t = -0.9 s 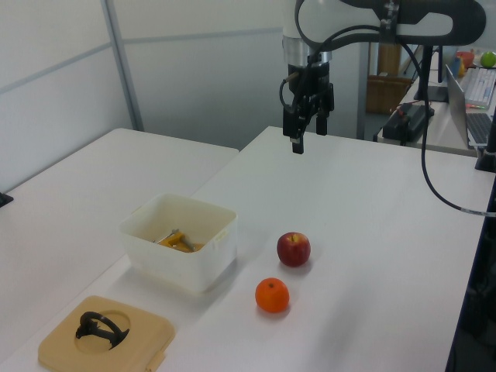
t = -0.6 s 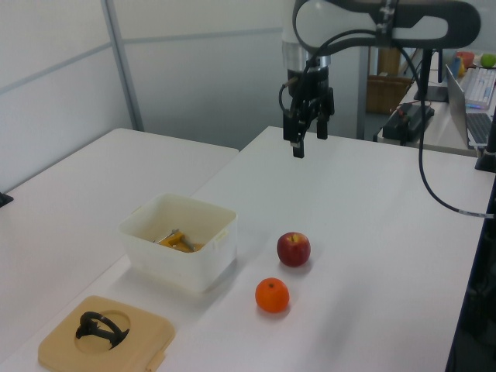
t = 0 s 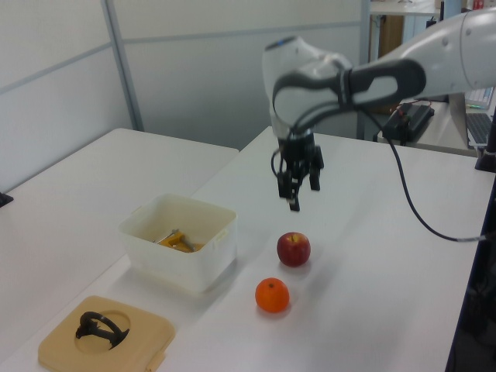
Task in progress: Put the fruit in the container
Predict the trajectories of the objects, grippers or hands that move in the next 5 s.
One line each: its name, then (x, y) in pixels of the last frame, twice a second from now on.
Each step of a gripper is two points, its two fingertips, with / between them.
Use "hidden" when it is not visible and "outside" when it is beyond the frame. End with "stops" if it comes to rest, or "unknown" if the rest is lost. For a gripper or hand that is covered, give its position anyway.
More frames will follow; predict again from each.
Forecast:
red apple: (294, 250) (294, 250) (290, 248) (280, 199) (247, 186) (219, 205) (209, 241) stops
orange: (272, 295) (272, 295) (272, 295) (272, 295) (272, 295) (272, 295) (272, 295) (272, 296) (266, 293) (243, 247) (208, 210)
gripper: (315, 188)/(296, 207) (308, 231)/(291, 251) (299, 241)/(284, 261) (292, 182)/(277, 202) (259, 173)/(241, 192) (232, 190)/(211, 210) (242, 212)/(222, 234) (270, 257)/(256, 284) (279, 290)/(268, 318) (255, 247)/(242, 268) (219, 205)/(202, 224)

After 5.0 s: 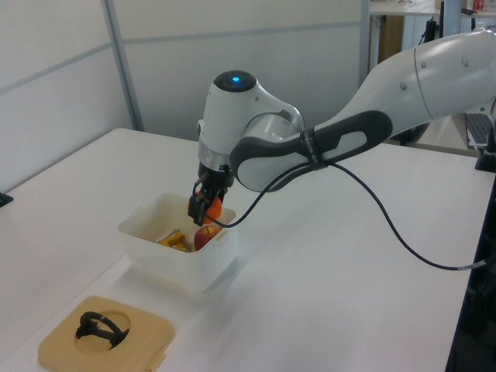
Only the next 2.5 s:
orange: (205, 208) (206, 229) (192, 258) (188, 265) stops
gripper: (217, 203)/(199, 222) (214, 196)/(191, 217) (247, 189)/(223, 213) (281, 182)/(263, 206) (286, 168)/(268, 189) (286, 168)/(267, 189)

